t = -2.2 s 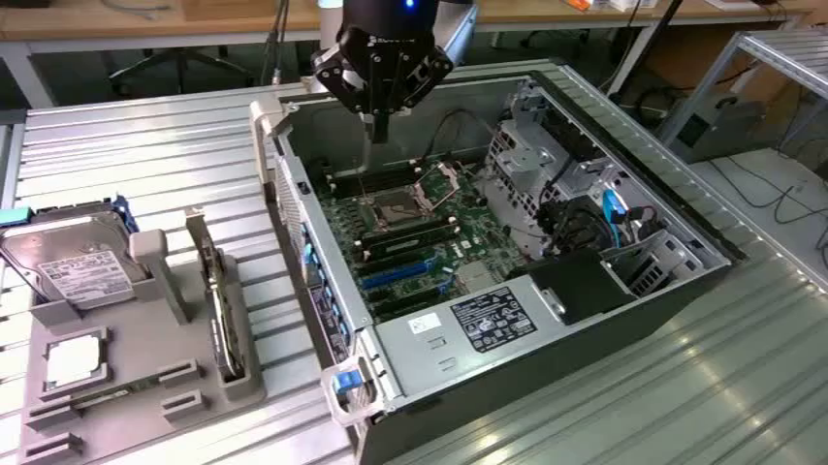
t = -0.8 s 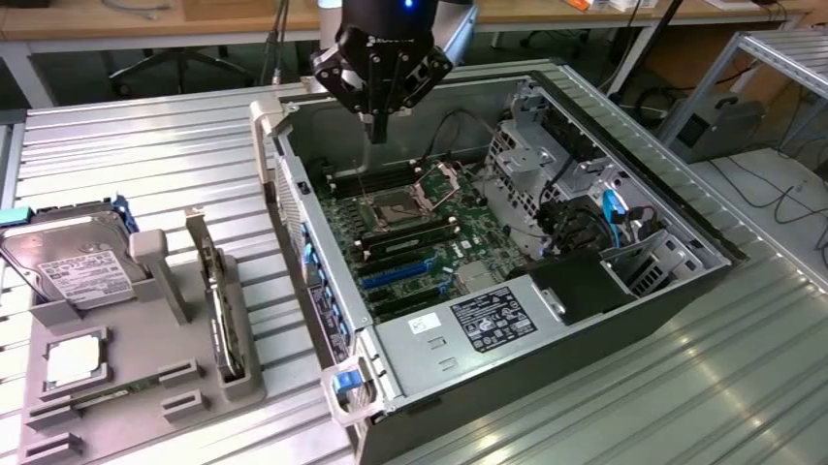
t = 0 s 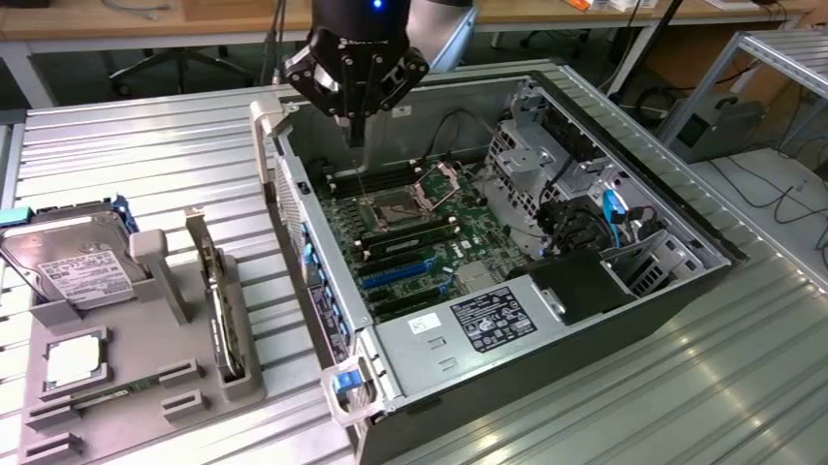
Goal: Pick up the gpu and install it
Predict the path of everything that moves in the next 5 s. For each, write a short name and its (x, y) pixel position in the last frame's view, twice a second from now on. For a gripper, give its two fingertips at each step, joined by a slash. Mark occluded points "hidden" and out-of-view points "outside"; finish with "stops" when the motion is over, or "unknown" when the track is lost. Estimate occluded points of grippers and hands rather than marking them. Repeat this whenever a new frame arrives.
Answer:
black two-finger gripper: (352, 146)/(360, 146) (331, 150)/(338, 150) (309, 154)/(317, 154) (288, 157)/(296, 157) (263, 162)/(271, 161) (237, 167)/(246, 166) (213, 171)/(224, 169) (186, 175)/(196, 174) (169, 179)/(180, 178) (169, 182)/(181, 181) (170, 193)/(182, 192)

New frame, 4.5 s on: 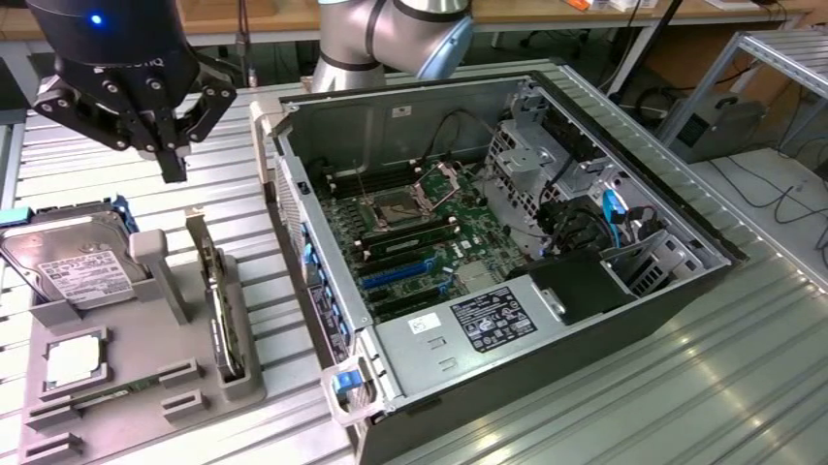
black two-finger gripper: (169, 182)/(181, 181) (170, 193)/(182, 192) (171, 205)/(182, 203) (170, 216)/(182, 214) (170, 228)/(181, 225) (168, 234)/(180, 231) (168, 234)/(180, 231) (167, 234)/(182, 231) (166, 234)/(185, 231) (164, 239)/(190, 235) (163, 244)/(195, 239)

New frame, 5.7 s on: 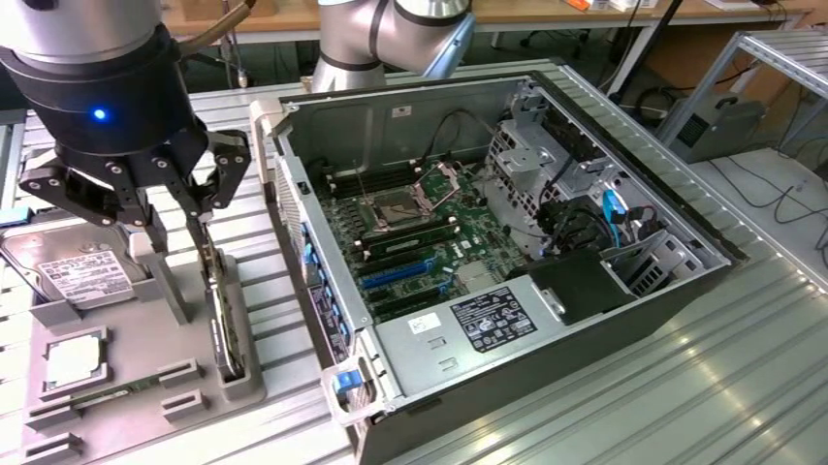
black two-finger gripper: (160, 251)/(202, 244) (165, 259)/(205, 252) (169, 267)/(208, 261) (172, 274)/(210, 267) (175, 280)/(212, 273) (179, 286)/(214, 279) (181, 291)/(216, 284) (182, 292)/(217, 285) (178, 294)/(221, 285) (179, 299)/(222, 290) (181, 304)/(224, 295)

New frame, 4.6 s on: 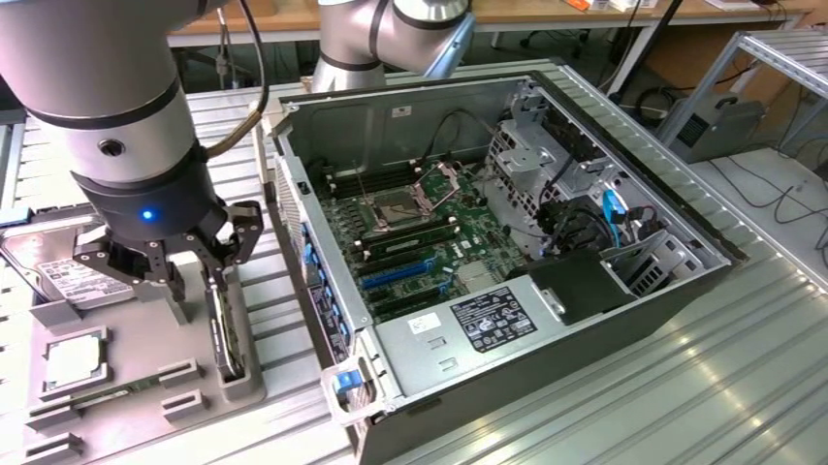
black two-finger gripper: (180, 300)/(222, 291) (181, 305)/(224, 295) (183, 309)/(226, 300) (186, 313)/(228, 304) (189, 317)/(231, 308) (191, 321)/(233, 312) (194, 324)/(235, 315) stops

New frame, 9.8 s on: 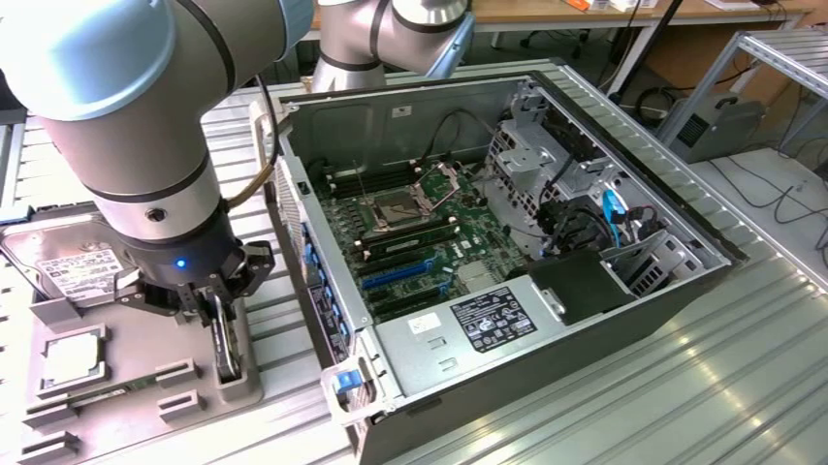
graphics card: (219, 310) (218, 309) (215, 304) (212, 297) (206, 284) (200, 270) (193, 256) (186, 238) (177, 217) (168, 198) (162, 186)
black two-finger gripper: (207, 325)/(230, 319) (206, 324)/(230, 318) (203, 318)/(228, 313) (199, 310)/(225, 305) (192, 294)/(219, 289) (185, 279)/(213, 274) (177, 262)/(208, 256) (166, 239)/(200, 233) (153, 211)/(190, 204) (143, 189)/(183, 182) (135, 174)/(178, 167)

